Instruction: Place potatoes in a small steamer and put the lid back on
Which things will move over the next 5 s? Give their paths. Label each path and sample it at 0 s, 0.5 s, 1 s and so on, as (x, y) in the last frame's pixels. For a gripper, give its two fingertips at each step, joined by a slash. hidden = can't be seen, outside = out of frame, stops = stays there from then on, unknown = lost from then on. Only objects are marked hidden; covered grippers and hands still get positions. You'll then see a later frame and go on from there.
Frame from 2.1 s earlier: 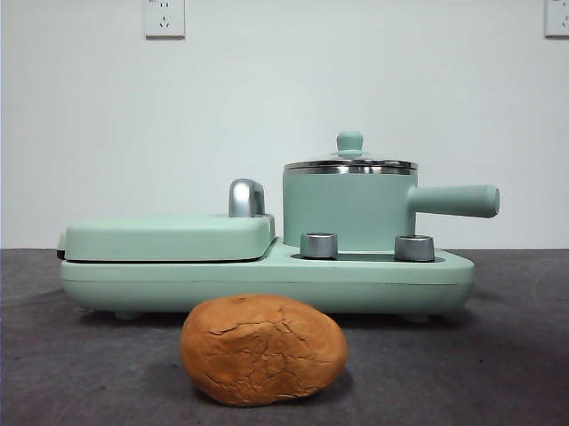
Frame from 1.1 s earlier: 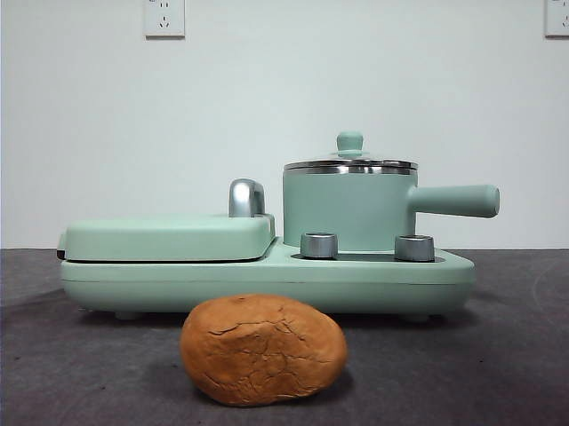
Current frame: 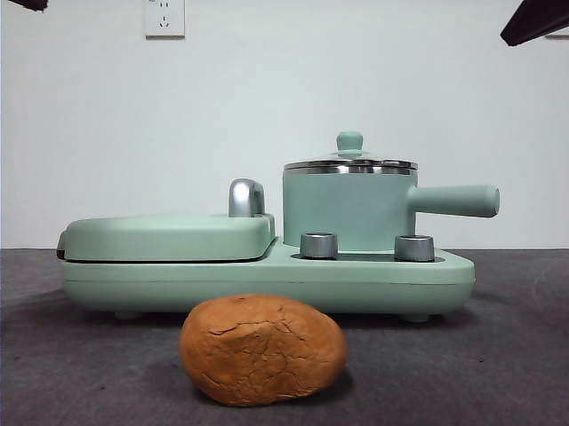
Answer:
glass lid with green knob: (350, 157) (350, 157) (350, 157) (350, 157) (350, 157) (350, 157) (350, 157) (349, 157) (349, 155) (342, 138) (317, 88)
left gripper: (41, 10)/(46, 6) (38, 13)/(47, 9) (119, 34)/(139, 18) (233, 71)/(258, 58) (298, 96)/(328, 85) (324, 121)/(359, 112) (336, 149)/(374, 145) (350, 149)/(370, 147) (351, 148)/(370, 146) (344, 131)/(363, 129) (322, 74)/(339, 71)

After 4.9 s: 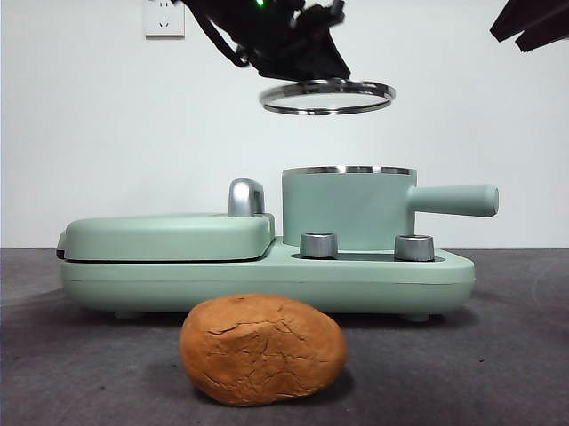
glass lid with green knob: (327, 91) (278, 75) (222, 40) (157, 39) (154, 39) (152, 39) (152, 39) (153, 38) stops
brown potato: (263, 350) (263, 350) (263, 350) (263, 350) (263, 350) (263, 350) (274, 337) (304, 304) (406, 159) (387, 120) hidden
left gripper: (331, 78)/(349, 75) (286, 59)/(303, 55) (236, 21)/(254, 18) (179, 20)/(199, 19) (176, 20)/(196, 19) (174, 20)/(194, 19) (174, 20)/(194, 18) stops
right gripper: (494, 37)/(520, 48) (495, 38)/(521, 50) (496, 39)/(522, 51) (496, 45)/(522, 58) (410, 140)/(428, 149) (316, 237)/(331, 237) (276, 290)/(302, 282) (302, 306)/(339, 291) (395, 163)/(443, 144) (374, 121)/(416, 107) (344, 176)/(370, 168)

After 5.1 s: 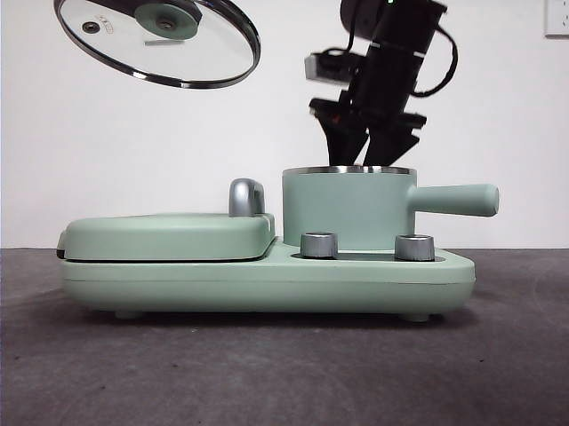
glass lid with green knob: (157, 35) (157, 35) (157, 35) (157, 35) (163, 41) (242, 71) (295, 108) (329, 124) (342, 145) (346, 152) (347, 152)
left gripper: (179, 16)/(198, 14) (179, 16)/(198, 14) (179, 16)/(198, 14) (179, 16)/(198, 14) (183, 22)/(203, 20) (252, 53)/(271, 50) (302, 92)/(321, 89) (333, 112)/(351, 109) (345, 139)/(364, 136) (348, 147)/(367, 144) (350, 148)/(368, 146)
right gripper: (342, 194)/(365, 187) (333, 195)/(374, 189) (361, 24)/(402, 37) (431, 33)/(476, 48) (513, 113)/(556, 128) (524, 102)/(567, 120) (525, 101)/(567, 120) (525, 101)/(567, 120) (525, 101)/(567, 120) (529, 107)/(567, 125) (531, 108)/(567, 126)

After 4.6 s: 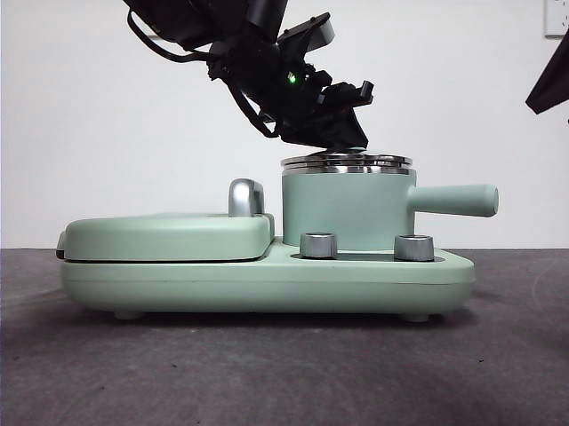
left gripper: (349, 147)/(367, 145) (350, 148)/(369, 146) (351, 148)/(370, 146) (352, 149)/(371, 147) (353, 150)/(372, 147) (351, 149)/(371, 147) (340, 150)/(369, 147) (317, 124)/(343, 117) (249, 86)/(275, 72) (163, 109)/(193, 90) (90, 141)/(121, 117)
right gripper: (531, 108)/(567, 126) (531, 108)/(567, 126) (531, 108)/(567, 126) (532, 110)/(567, 127) (536, 115)/(567, 132) (538, 116)/(567, 134) (541, 119)/(567, 137) (542, 121)/(567, 138) (532, 129)/(567, 146) (489, 143)/(531, 163) (475, 151)/(518, 173)

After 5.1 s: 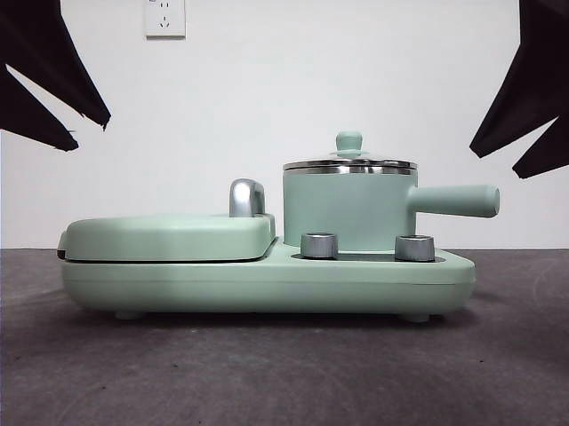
left gripper: (76, 147)/(108, 122) (87, 138)/(94, 129) (58, 97)/(65, 89) outside outside outside outside outside outside outside outside
right gripper: (475, 153)/(517, 174) (480, 145)/(492, 155) (478, 142)/(490, 152) (478, 142)/(489, 152) (478, 141)/(490, 151) outside outside outside outside outside outside

